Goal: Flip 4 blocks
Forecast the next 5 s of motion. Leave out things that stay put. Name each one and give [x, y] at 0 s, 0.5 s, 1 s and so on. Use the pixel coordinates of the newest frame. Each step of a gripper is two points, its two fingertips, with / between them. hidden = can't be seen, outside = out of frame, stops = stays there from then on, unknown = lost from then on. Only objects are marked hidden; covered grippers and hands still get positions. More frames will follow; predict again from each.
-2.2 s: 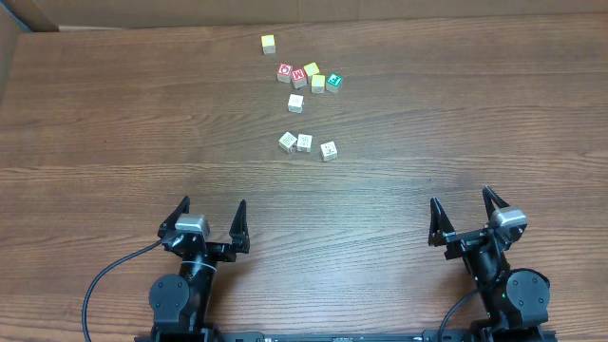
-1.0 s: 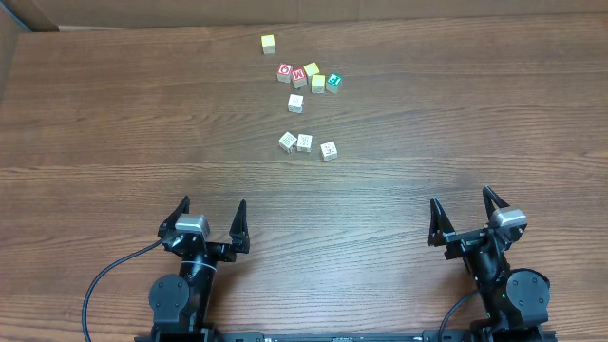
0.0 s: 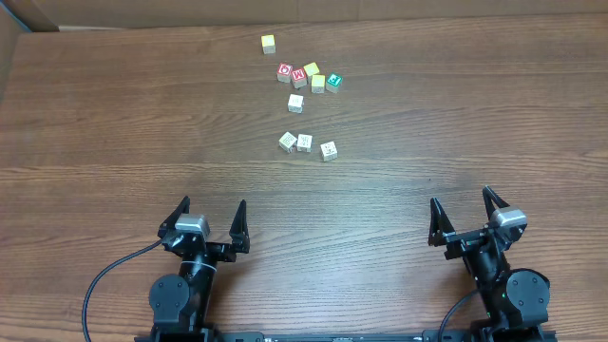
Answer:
robot's left gripper: [191, 199]/[239, 202] [191, 199]/[239, 202] [191, 199]/[239, 202] [191, 199]/[239, 202] [191, 199]/[239, 202] [188, 199]/[237, 202] [158, 181]/[217, 183] [167, 142]/[225, 143] [244, 144]/[244, 144] [254, 152]/[265, 150] [248, 140]/[272, 138]

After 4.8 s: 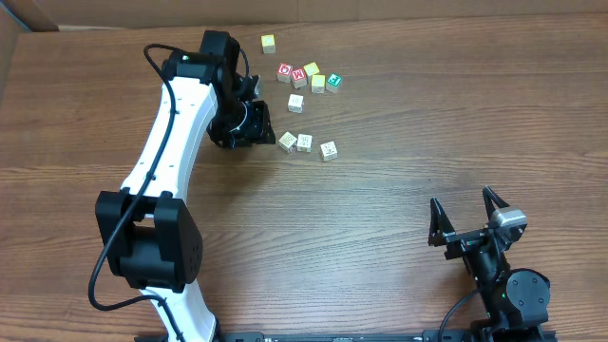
white wooden picture block: [329, 151] [329, 151] [329, 151] [329, 151] [329, 151] [329, 151] [329, 151] hidden hidden hidden [331, 128]
robot's left gripper: [254, 143]/[272, 141] [246, 131]/[270, 129] [255, 112]/[264, 111] [261, 102]/[280, 102] [283, 121]/[301, 123] [289, 134]/[298, 135] [299, 159]/[299, 159] [312, 115]/[324, 116] [321, 123]/[321, 123] [329, 161]/[330, 161] [317, 115]/[320, 115]

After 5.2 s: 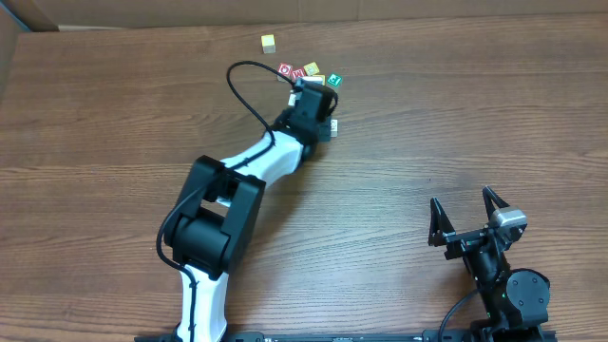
white wooden letter block: hidden [293, 146] [295, 149] [295, 149] hidden hidden hidden hidden hidden [285, 208] [285, 208]
robot's left gripper: [308, 115]/[310, 115] [292, 132]/[295, 132] [274, 128]/[300, 128] [280, 129]/[304, 139] [287, 142]/[301, 152] [288, 153]/[294, 157] [275, 155]/[284, 157] [272, 177]/[281, 177] [275, 197]/[285, 197] [279, 201]/[291, 201] [265, 144]/[298, 138]

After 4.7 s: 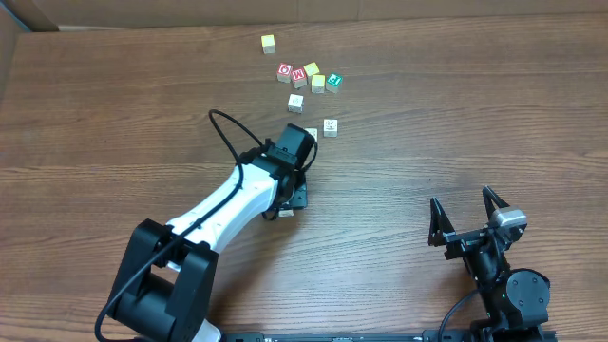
white wooden picture block: [295, 104] [295, 104] [295, 104] [293, 102] [288, 98] [284, 95] [266, 107] [244, 142] [250, 187] [260, 211] [263, 217]
robot's left gripper: [273, 199]/[292, 197] [275, 120]/[305, 115] [281, 107]/[310, 105] [285, 100]/[307, 101] [292, 98]/[300, 99] [284, 90]/[291, 90] [256, 94]/[265, 94] [240, 140]/[248, 140] [247, 196]/[254, 196] [252, 209]/[266, 207] [250, 203]/[266, 201]

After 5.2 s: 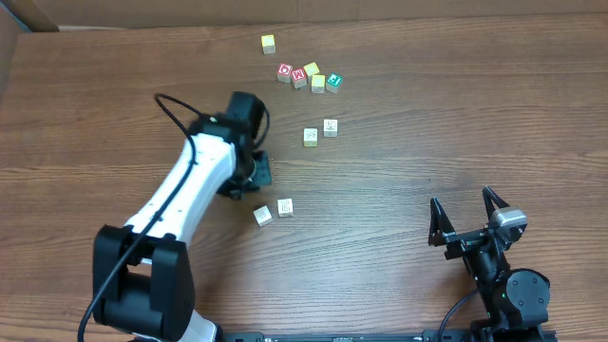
white wooden letter block: [285, 208] [285, 208] [285, 208] [286, 208] [291, 208] [297, 209] [298, 209] stops
white wooden picture block: [263, 217] [263, 217] [269, 214] [272, 212] [276, 210] [282, 208] [283, 209] [287, 211] stops
robot's left gripper: [248, 188]/[249, 188] [246, 233]/[247, 232] [257, 218]/[258, 218] [260, 213]/[260, 213] [268, 201]/[268, 201] [272, 190]/[272, 190] [261, 200]/[262, 200] [274, 210]/[274, 210] [274, 214]/[274, 214] [287, 177]/[287, 177] [300, 186]/[300, 186]

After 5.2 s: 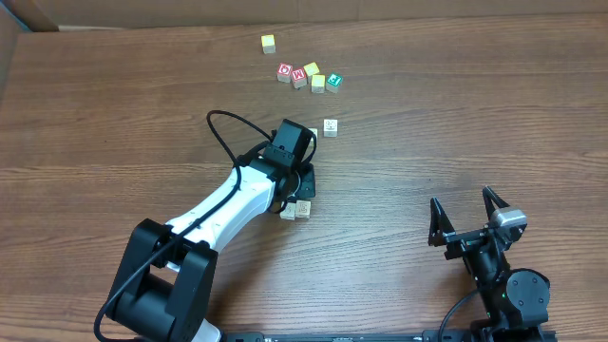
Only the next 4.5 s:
robot's left gripper: [299, 186]/[299, 186] [298, 190]/[298, 190] [297, 196]/[297, 196] [297, 197]/[297, 197] [296, 198]/[296, 198] [298, 192]/[298, 192] [278, 192]/[278, 192] [269, 212]/[269, 212] [278, 215]/[278, 215] [270, 214]/[270, 214]

